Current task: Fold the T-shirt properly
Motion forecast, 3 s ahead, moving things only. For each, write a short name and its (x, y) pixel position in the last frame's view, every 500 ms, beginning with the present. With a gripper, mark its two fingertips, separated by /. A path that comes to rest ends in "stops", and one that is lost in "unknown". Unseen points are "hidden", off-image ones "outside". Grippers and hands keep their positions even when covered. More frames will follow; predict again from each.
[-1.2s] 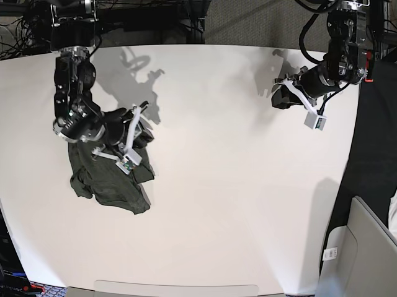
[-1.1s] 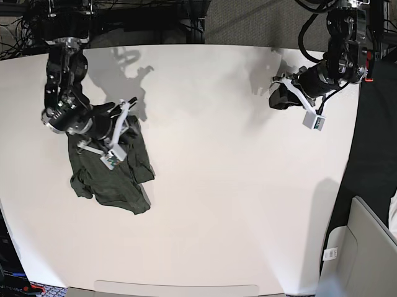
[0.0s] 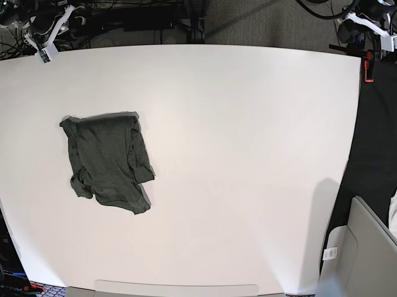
robot's left gripper: (343, 38)/(341, 38) (342, 13)/(339, 14) outside outside outside outside outside
robot's right gripper: (83, 28)/(78, 31) outside outside outside outside (140, 4)/(136, 5) outside

